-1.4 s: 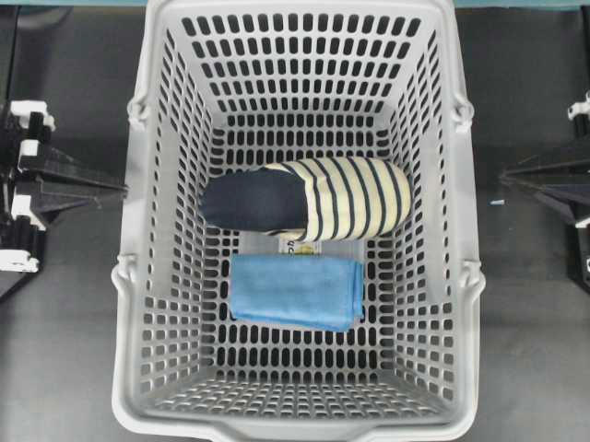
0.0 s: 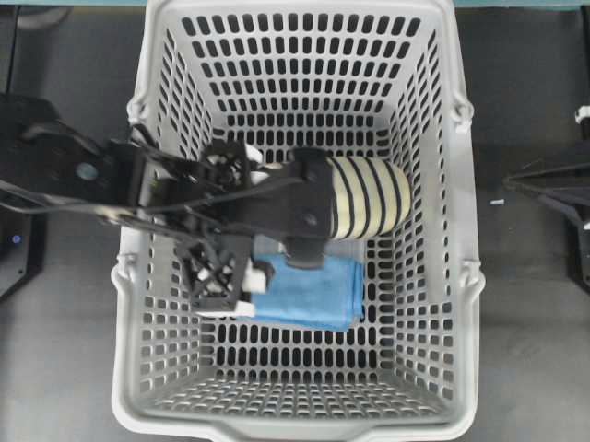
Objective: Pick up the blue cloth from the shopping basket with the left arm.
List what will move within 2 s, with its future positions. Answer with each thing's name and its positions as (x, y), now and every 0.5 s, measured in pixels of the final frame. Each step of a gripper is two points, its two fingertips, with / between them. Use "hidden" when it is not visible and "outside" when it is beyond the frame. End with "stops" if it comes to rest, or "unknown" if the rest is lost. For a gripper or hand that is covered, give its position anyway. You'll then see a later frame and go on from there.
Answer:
blue cloth: (296, 292) (296, 293) (296, 294) (303, 288) (308, 257)
left gripper: (242, 189)/(233, 274) (259, 217)/(251, 292) (276, 245)/(268, 310) (274, 260)/(271, 279) (268, 228)/(267, 247)
right gripper: (504, 175)/(504, 180) (505, 174)/(505, 180) (505, 174)/(505, 180) (513, 172)/(513, 177) (522, 170)/(522, 175)

